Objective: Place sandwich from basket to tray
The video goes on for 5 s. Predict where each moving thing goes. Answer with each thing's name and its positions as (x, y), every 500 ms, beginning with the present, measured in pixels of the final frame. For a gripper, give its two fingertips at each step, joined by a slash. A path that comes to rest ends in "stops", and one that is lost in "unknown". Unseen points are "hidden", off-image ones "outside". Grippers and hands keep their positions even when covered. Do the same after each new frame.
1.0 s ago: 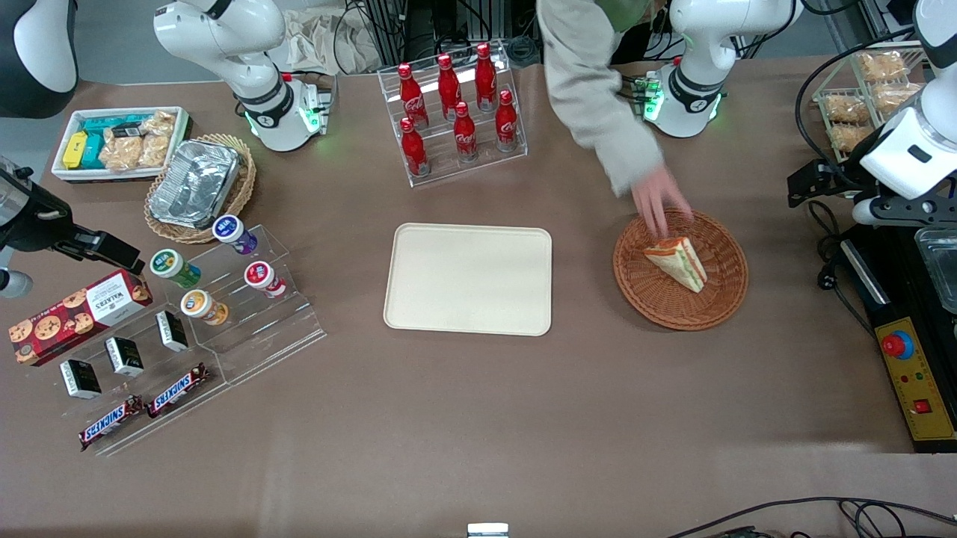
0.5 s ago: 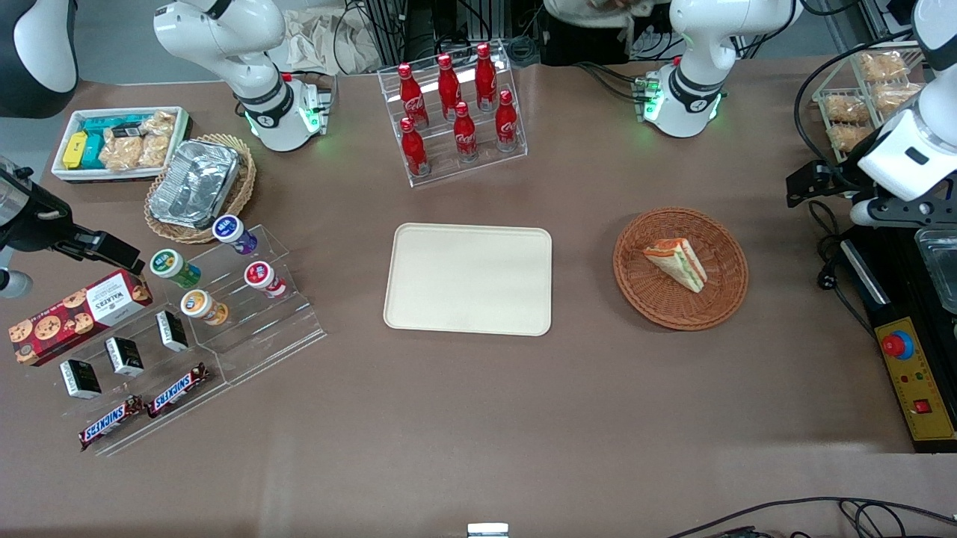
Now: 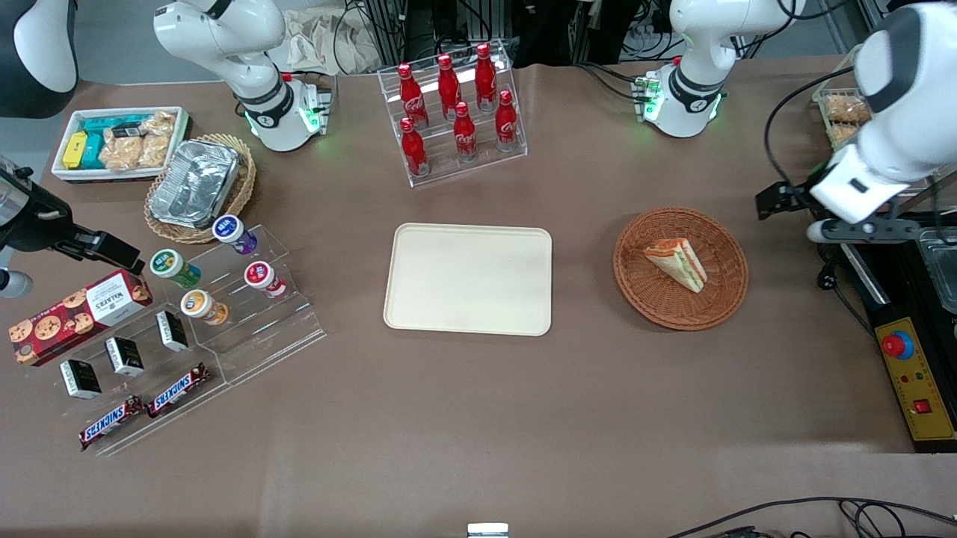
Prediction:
wrapped triangular sandwich: (677, 265) (677, 265) (677, 265) (677, 265) (677, 265) (677, 265) (686, 262) (714, 259) (734, 255) (729, 250) (691, 250)
gripper: (759, 216)/(811, 216) (722, 219)/(767, 210) (693, 234)/(731, 216) (669, 261)/(700, 236) (664, 262)/(692, 238) (667, 264)/(687, 247) (679, 262)/(687, 255) (718, 253)/(723, 248) (740, 246)/(747, 241) (735, 237)/(743, 234) (692, 235)/(700, 232)

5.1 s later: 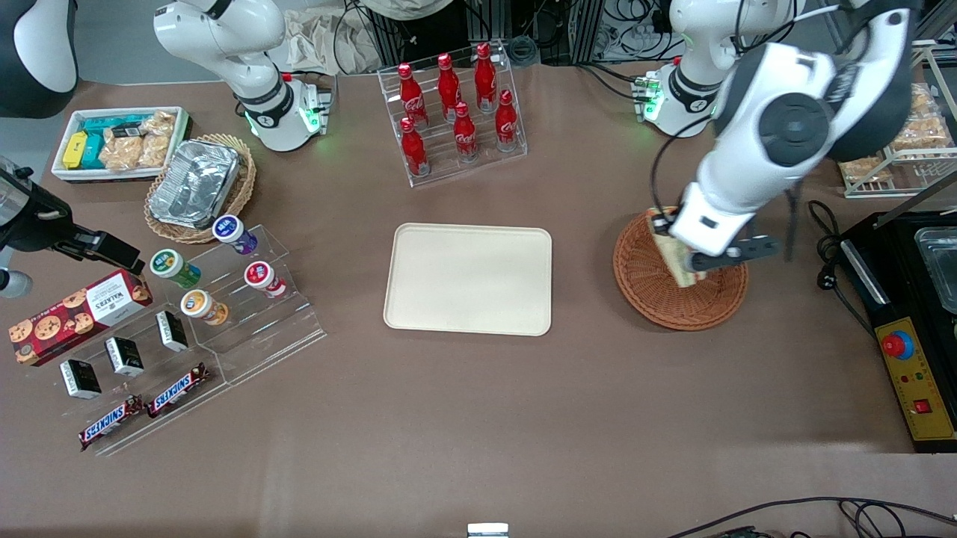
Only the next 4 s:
wrapped triangular sandwich: (676, 251) (598, 267) (569, 277) (539, 287) (530, 294) stops
gripper: (670, 234)/(678, 232) (589, 245)/(597, 246) (543, 265)/(549, 266) (524, 271)/(530, 272) (529, 277)/(540, 280) (543, 278)/(584, 279) (599, 265)/(647, 257) (678, 266)/(729, 247) (731, 252)/(785, 233)

